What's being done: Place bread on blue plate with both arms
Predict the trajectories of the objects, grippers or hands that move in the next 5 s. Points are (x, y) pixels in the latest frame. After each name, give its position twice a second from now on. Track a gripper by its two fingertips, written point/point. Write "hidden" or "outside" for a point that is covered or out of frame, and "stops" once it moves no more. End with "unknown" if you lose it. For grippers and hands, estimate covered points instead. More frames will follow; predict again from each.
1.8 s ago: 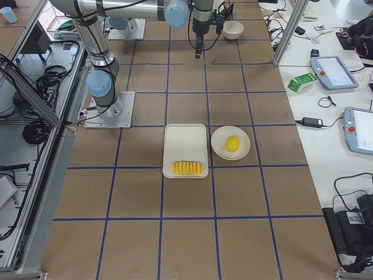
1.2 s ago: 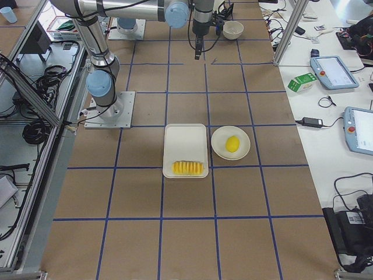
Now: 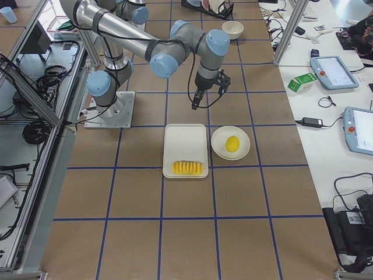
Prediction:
yellow ridged bread loaf: (188, 168) (188, 168) (188, 168) (188, 168) (188, 168) (188, 168) (189, 167) (194, 159) (198, 149) (204, 126) (209, 102)
light blue plate: (194, 1) (194, 1) (194, 1) (194, 1) (194, 1) (194, 1) hidden hidden hidden hidden (202, 43)
right gripper: (194, 110)/(195, 104) (197, 132)/(198, 125) (200, 154)/(201, 147) (201, 170)/(202, 163) (194, 174)/(195, 167) (188, 178)/(189, 170) (190, 174)/(191, 168) (195, 163)/(196, 158) (200, 153)/(200, 148) (205, 129)/(206, 124) (211, 105)/(211, 100)

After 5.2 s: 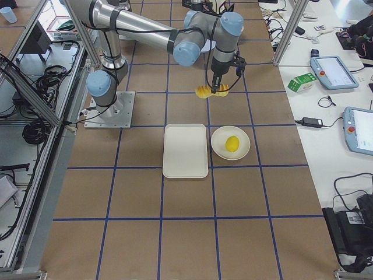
yellow ridged bread loaf: (212, 91) (213, 77) (213, 65) (210, 60) (208, 55) (206, 52) (204, 54) (202, 55) (201, 58) stops
light blue plate: (202, 43) (199, 53) (198, 59) stops
right gripper: (213, 93)/(214, 89) (214, 79)/(215, 75) (214, 68)/(214, 64) (212, 62)/(212, 59) (209, 57)/(209, 54) (207, 54)/(207, 51) (205, 55)/(205, 52) (203, 57)/(203, 53) (202, 60)/(202, 56) (206, 59)/(206, 54) (206, 59)/(206, 55)
left gripper: (201, 34)/(201, 36) (199, 41)/(199, 44) (197, 43)/(197, 47) (197, 34)/(197, 38) (197, 26)/(197, 29) (197, 20)/(197, 23) (197, 20)/(197, 23) (197, 19)/(197, 23) (196, 19)/(196, 23) (196, 19)/(196, 23) outside

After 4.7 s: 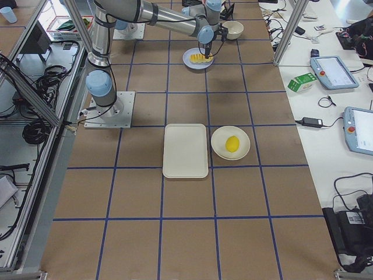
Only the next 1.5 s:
right gripper: (207, 58)/(207, 54) (205, 60)/(205, 55) (202, 61)/(203, 56) (199, 60)/(199, 55)

